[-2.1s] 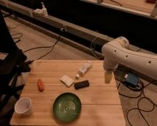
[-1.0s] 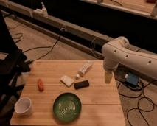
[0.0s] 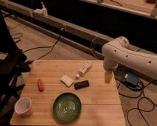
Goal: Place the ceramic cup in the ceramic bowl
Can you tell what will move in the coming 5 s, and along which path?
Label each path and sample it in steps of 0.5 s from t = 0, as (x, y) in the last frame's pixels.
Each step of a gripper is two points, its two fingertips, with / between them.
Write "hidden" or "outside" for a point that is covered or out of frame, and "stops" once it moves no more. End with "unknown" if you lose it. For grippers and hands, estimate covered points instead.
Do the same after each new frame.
robot's right gripper: (107, 82)/(107, 66) (101, 80)/(101, 65) (82, 79)/(82, 64) (78, 80)/(78, 65) (79, 77)/(79, 63) (66, 79)/(69, 64) (51, 84)/(52, 69) (47, 86)/(47, 70) (38, 85)/(38, 67) (27, 93)/(25, 74) (18, 101)/(13, 83)

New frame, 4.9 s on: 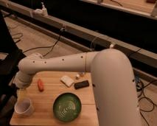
white ceramic cup: (24, 107) (24, 107) (24, 107) (24, 107) (25, 106) (26, 103) (30, 99) (41, 95) (56, 98) (60, 99) (68, 99)
robot's right gripper: (20, 100)/(16, 82) (18, 102)/(13, 84) (21, 105)/(17, 87) (20, 110)/(18, 93) (21, 106)/(20, 99) (23, 100)/(22, 99) (27, 95)/(27, 94) (38, 90)/(38, 89) (54, 92)/(54, 91) (59, 94)/(59, 93) (67, 94)/(67, 93)

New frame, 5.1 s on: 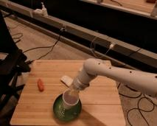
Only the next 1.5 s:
white ceramic cup: (70, 99) (72, 99) (74, 101) (70, 99)
robot's right gripper: (69, 94)/(69, 93) (72, 98)/(72, 89) (73, 102)/(74, 89) (72, 102)/(73, 88)

